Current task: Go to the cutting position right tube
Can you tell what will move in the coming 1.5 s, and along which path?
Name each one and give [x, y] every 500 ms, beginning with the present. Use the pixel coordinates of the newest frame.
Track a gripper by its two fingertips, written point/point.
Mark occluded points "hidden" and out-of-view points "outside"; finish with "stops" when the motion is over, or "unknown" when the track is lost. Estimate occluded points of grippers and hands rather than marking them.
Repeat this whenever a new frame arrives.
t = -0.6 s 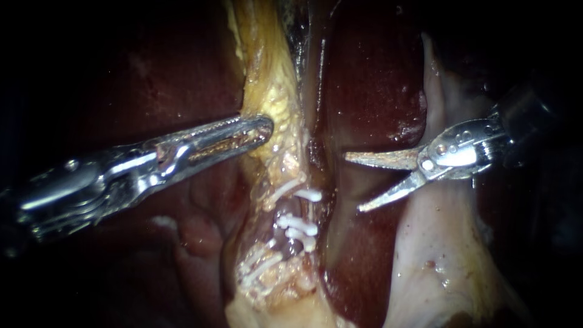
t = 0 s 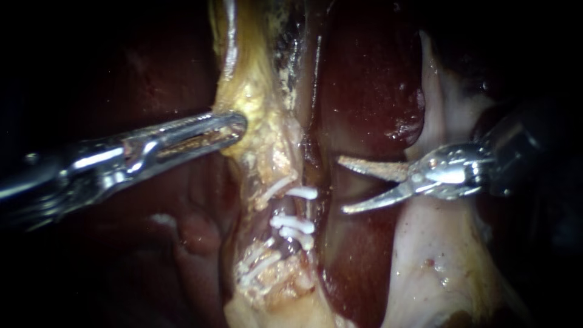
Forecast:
yellowish gallbladder tissue: [261, 94] [228, 91] [221, 93] [221, 93]
left gripper: [246, 120]/[242, 132] [178, 98]/[175, 113] [171, 103]/[168, 117] [171, 104]/[168, 117]
right gripper: [338, 159]/[343, 210] [302, 205]/[306, 246] [286, 199]/[291, 237] [265, 204]/[270, 241]

